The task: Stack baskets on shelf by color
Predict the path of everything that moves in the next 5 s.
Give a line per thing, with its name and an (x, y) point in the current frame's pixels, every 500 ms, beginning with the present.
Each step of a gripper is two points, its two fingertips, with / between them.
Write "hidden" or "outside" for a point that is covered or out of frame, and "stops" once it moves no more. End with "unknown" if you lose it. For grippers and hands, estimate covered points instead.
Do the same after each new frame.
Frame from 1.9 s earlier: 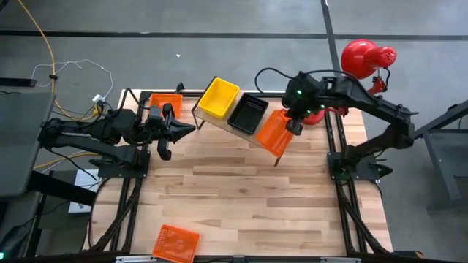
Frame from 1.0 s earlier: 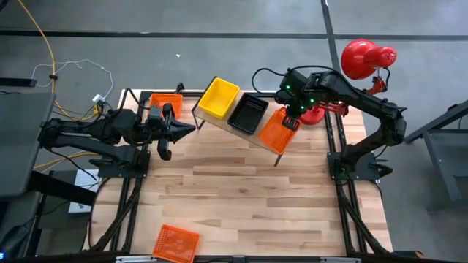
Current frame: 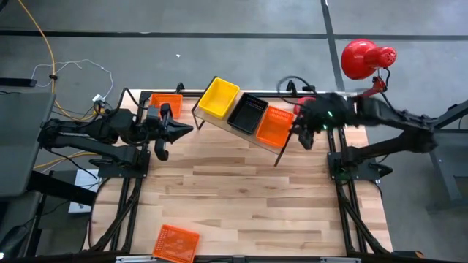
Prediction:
orange plastic basket: (176, 244) (176, 244) (176, 244) (176, 244) (176, 244) (176, 244) (176, 244) (176, 244) (176, 244) (176, 246) (182, 235)
robot's left gripper: (193, 128)/(193, 128) (193, 128)/(193, 128) (193, 128)/(193, 128) (193, 127)/(193, 127) (193, 128)/(193, 128) (198, 163)/(196, 167) (170, 225)/(168, 231) (157, 231)/(156, 237) (157, 231)/(159, 236) (163, 232)/(166, 236) (168, 228)/(168, 228)
robot's right gripper: (288, 131)/(291, 125) (274, 148)/(275, 143) (275, 149)/(274, 142) (274, 146)/(274, 145) stops

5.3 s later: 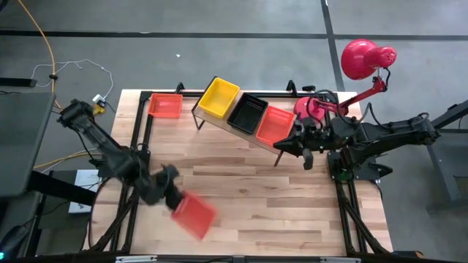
orange plastic basket: (193, 215) (219, 167) (223, 166) (227, 165) (231, 168) (245, 180) (264, 150) (275, 126) stops
robot's left gripper: (183, 199)/(183, 199) (202, 159)/(202, 159) (210, 159)/(210, 159) (211, 160)/(211, 160) (215, 165)/(216, 166) (203, 160)/(204, 162) (188, 140)/(187, 144) (197, 152)/(197, 153) (203, 157)/(203, 157) stops
robot's right gripper: (273, 146)/(273, 146) (262, 168)/(262, 167) (244, 166)/(251, 157) (240, 161)/(246, 157) (248, 158)/(248, 158) (254, 161)/(254, 161) (275, 125)/(275, 125) (281, 105)/(281, 105) (281, 104)/(281, 104) (284, 106)/(284, 106) (282, 108)/(282, 108)

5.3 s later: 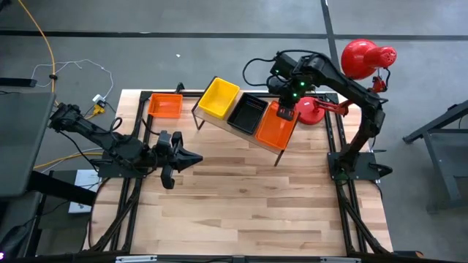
orange plastic basket: (165, 105) (165, 105) (165, 105) (165, 105) (165, 105) (165, 105) (165, 105) (165, 106) (164, 109) (165, 98) (182, 108)
robot's left gripper: (203, 159)/(203, 159) (203, 159)/(203, 159) (199, 156)/(199, 156) (194, 141)/(194, 141) (196, 124)/(196, 125) (176, 115)/(181, 121) (171, 113)/(176, 121) (171, 110)/(175, 118) (172, 118)/(172, 119) (170, 95)/(170, 95) (180, 94)/(180, 94)
robot's right gripper: (280, 109)/(280, 109) (280, 109)/(281, 105) (280, 119)/(282, 112) (273, 147)/(273, 141) (264, 156)/(263, 149) (263, 153)/(263, 147) (263, 150)/(263, 143) stops

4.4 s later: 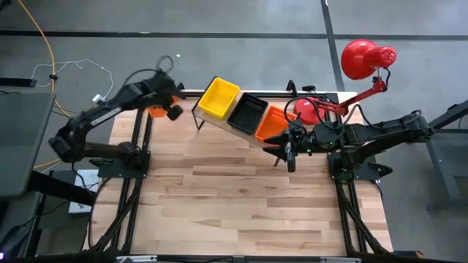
orange plastic basket: (163, 103) (176, 95) (207, 159) (220, 199) (232, 196) (237, 193) (244, 184) (256, 161) (267, 139) (278, 121) (278, 122)
robot's left gripper: (170, 101)/(170, 101) (175, 85)/(175, 85) (198, 161)/(198, 161) (211, 203)/(211, 203) (221, 203)/(221, 203) (227, 198)/(227, 198) (228, 197)/(226, 200) (217, 173)/(214, 180) (209, 155)/(209, 155) (206, 152)/(206, 152) (206, 151)/(206, 151)
robot's right gripper: (263, 149)/(264, 142) (262, 147)/(263, 141) (263, 154)/(262, 147) (251, 182)/(248, 175) (246, 195)/(242, 187) (248, 205)/(244, 198) (251, 202)/(251, 202) (267, 193)/(267, 193) (268, 143)/(268, 143) (268, 137)/(268, 137) (271, 141)/(271, 141)

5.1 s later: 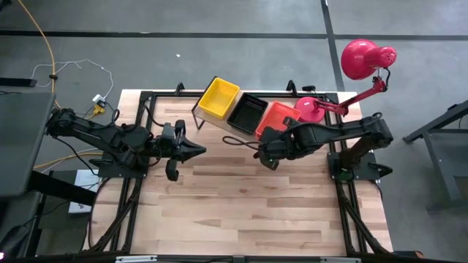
robot's left gripper: (206, 150)/(206, 150) (206, 150)/(206, 150) (206, 150)/(206, 150) (206, 151)/(206, 151) (199, 143)/(199, 143) (187, 127)/(187, 127) (184, 145)/(184, 145) (180, 147)/(180, 147) (184, 153)/(184, 153) (187, 150)/(187, 150) (187, 149)/(187, 149)
robot's right gripper: (271, 141)/(271, 141) (271, 140)/(271, 139) (273, 143)/(276, 136) (281, 148)/(284, 141) (271, 153)/(271, 152) (269, 153)/(269, 153) (269, 153)/(269, 153) (269, 152)/(269, 152) (270, 157)/(270, 157) (281, 165)/(281, 165) (307, 153)/(307, 153)

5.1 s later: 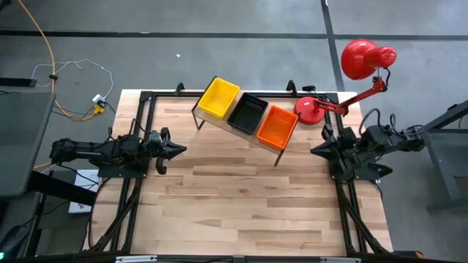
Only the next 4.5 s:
robot's right gripper: (310, 152)/(310, 152) (311, 152)/(311, 152) (300, 154)/(300, 154) (296, 151)/(296, 151) stops

